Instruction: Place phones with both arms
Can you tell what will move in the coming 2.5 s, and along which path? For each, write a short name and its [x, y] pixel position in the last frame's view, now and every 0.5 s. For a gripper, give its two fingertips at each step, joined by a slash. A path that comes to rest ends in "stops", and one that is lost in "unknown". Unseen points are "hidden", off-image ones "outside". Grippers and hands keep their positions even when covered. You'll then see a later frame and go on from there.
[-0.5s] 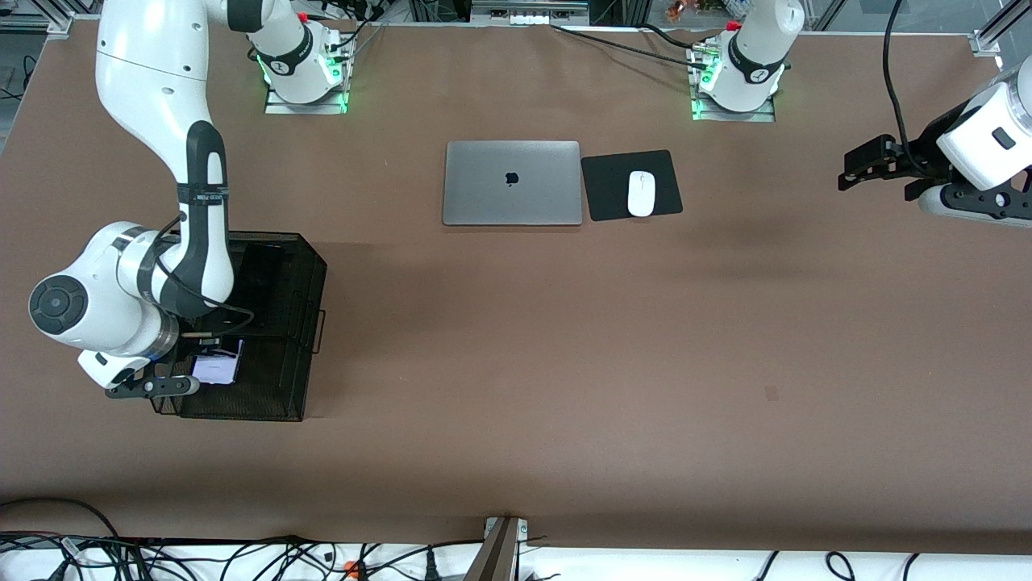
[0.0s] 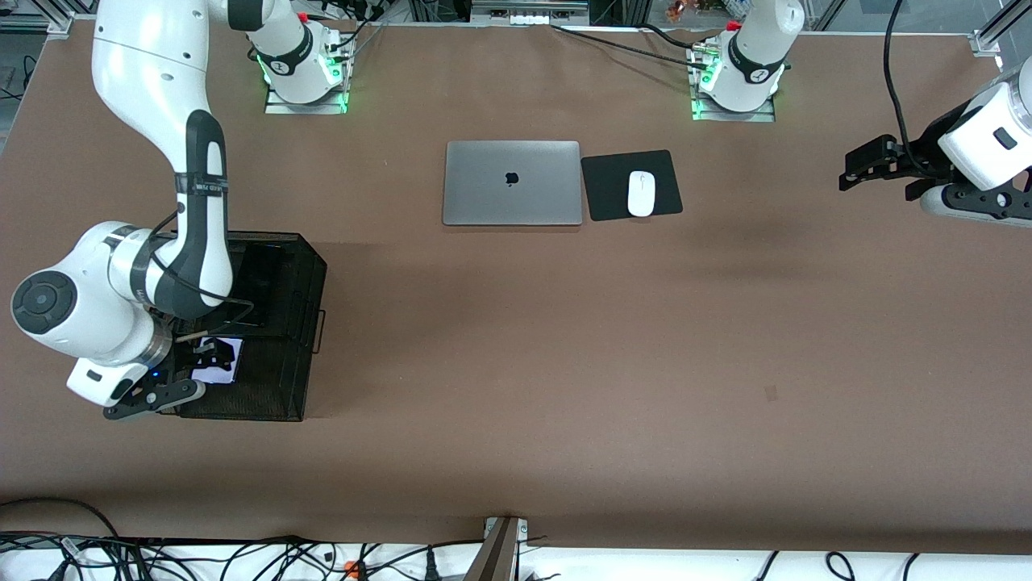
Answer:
robot's right gripper: [176, 380]/[226, 366] [216, 358]/[269, 345] [203, 278]/[259, 273] [188, 249]/[246, 250] [176, 249]/[233, 251] [177, 252]/[232, 254]

